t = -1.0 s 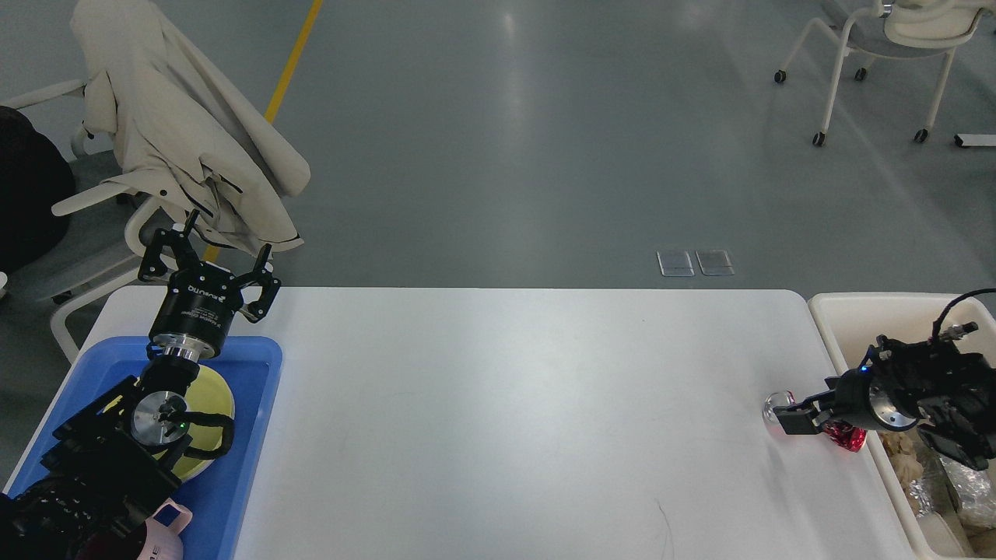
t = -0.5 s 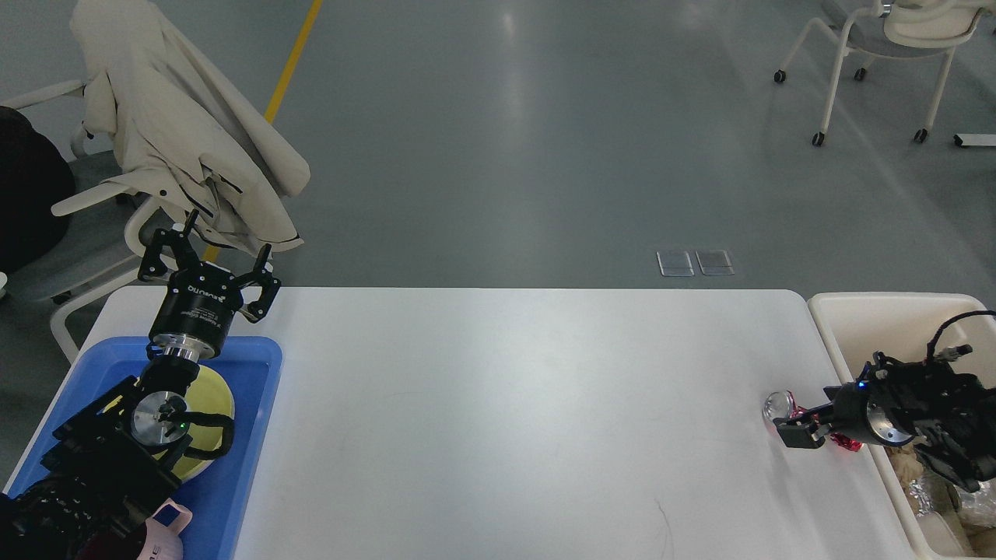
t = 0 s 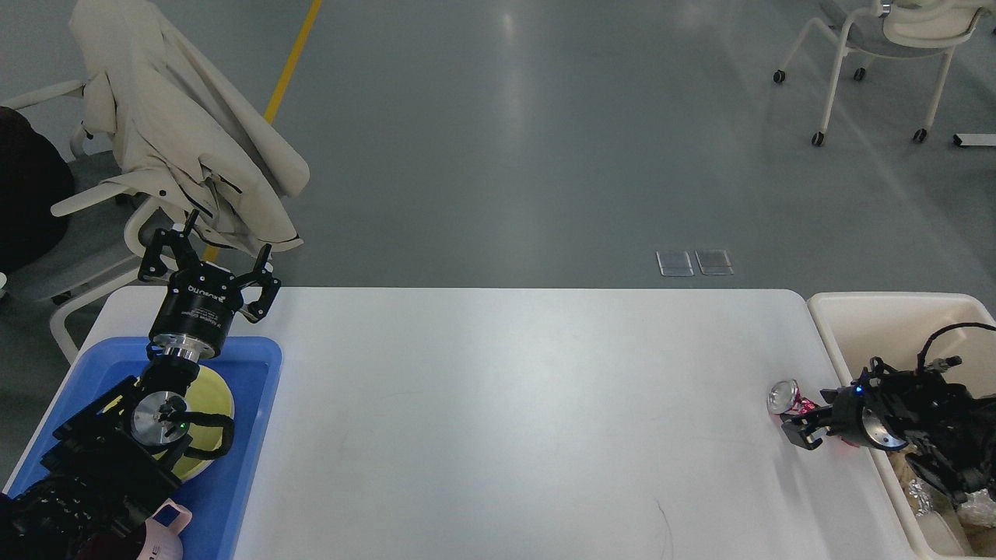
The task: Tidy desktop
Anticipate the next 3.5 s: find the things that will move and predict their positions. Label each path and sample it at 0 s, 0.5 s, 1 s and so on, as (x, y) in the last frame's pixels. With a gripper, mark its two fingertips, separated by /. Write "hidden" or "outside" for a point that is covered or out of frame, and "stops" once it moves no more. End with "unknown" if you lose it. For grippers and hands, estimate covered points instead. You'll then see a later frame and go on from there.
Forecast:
crushed red soda can: (815, 414) (848, 327) (893, 210) (946, 134) (956, 331) (932, 434) hidden hidden
robot's right gripper: (797, 407)/(810, 400) (801, 402)/(801, 402) (857, 269)/(857, 269) (935, 128)/(935, 128) (966, 344)/(966, 344) (917, 411)/(991, 424) (918, 231)/(979, 260) (786, 29)/(729, 88)

